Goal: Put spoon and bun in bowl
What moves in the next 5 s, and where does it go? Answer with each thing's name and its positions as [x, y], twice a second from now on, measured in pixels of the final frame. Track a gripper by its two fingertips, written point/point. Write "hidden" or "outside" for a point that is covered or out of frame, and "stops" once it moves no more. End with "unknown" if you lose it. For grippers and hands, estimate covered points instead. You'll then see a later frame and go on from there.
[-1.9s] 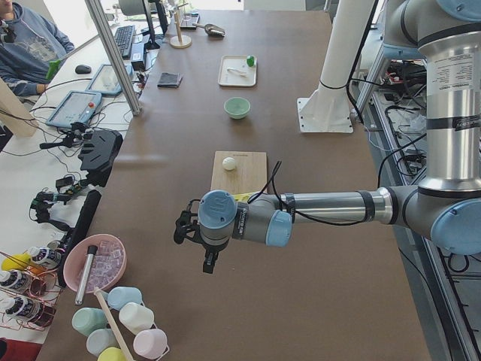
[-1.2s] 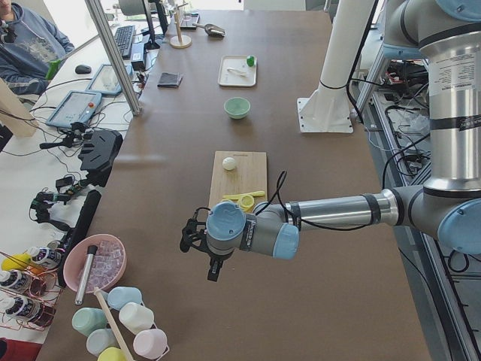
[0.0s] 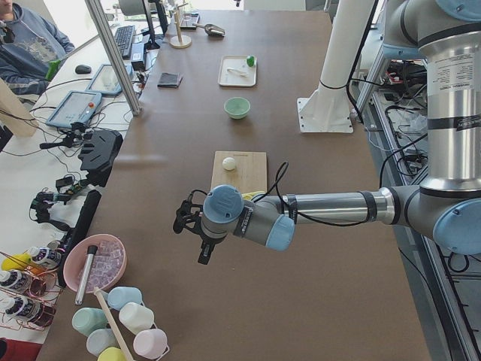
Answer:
white spoon: [238, 72] [238, 72] [238, 72] [238, 72] [238, 72] [238, 72] [238, 72] [237, 79] [236, 86] [235, 93] [235, 102]
robot's left gripper: [204, 256]/[213, 229] [205, 235]/[213, 209] [210, 199]/[215, 176] [210, 188]/[216, 166] [212, 191]/[217, 169] [213, 193]/[218, 170] stops
robot's right gripper: [238, 7]/[236, 1] [235, 19]/[234, 14] [233, 37]/[234, 33] [233, 60]/[236, 55] [236, 69]/[239, 64] [234, 73]/[237, 68] [236, 72]/[236, 71] [233, 72]/[234, 72] [227, 81]/[227, 81] [231, 92]/[232, 92] [228, 91]/[233, 88]

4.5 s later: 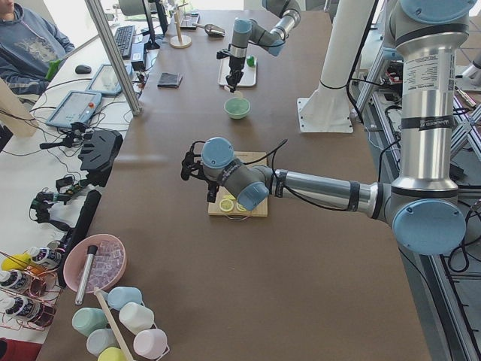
white spoon: [235, 92] [235, 102] [235, 105] [235, 105] hidden hidden hidden [235, 105] stops
round white bun: hidden hidden hidden [229, 163] [229, 155] [228, 143] [228, 131] [234, 104] [235, 105] [235, 109] [235, 113]
robot's left gripper: [213, 196]/[218, 173] [212, 195]/[216, 173] [219, 184]/[222, 164] [226, 173]/[229, 156] [232, 168]/[235, 154] [234, 162]/[235, 158] [232, 133]/[233, 131] [238, 105]/[238, 104] [238, 105]/[240, 96] [224, 132]/[230, 117] [205, 173]/[214, 156]
robot's right gripper: [231, 92]/[232, 91] [228, 91]/[233, 88] [225, 73]/[233, 68] [225, 60]/[231, 55] [225, 54]/[230, 48] [225, 52]/[230, 47] [225, 48]/[230, 43] [227, 41]/[231, 35] [227, 39]/[231, 33] [229, 34]/[232, 28] [234, 21]/[234, 14]

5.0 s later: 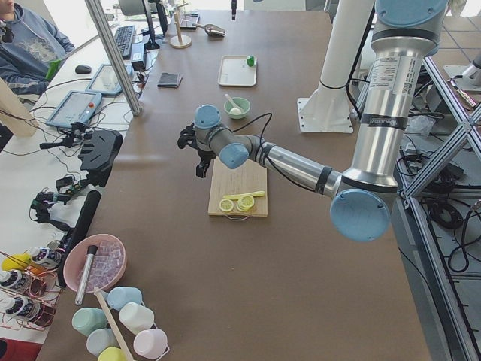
robot's left gripper: [204, 176]/[214, 159] [204, 227]/[216, 206] [210, 244]/[220, 221] [215, 241]/[220, 217] [221, 241]/[224, 217] [218, 237]/[222, 213] [215, 235]/[220, 211] [214, 233]/[219, 209] [212, 222]/[219, 199] [214, 225]/[220, 201] [214, 231]/[219, 207]

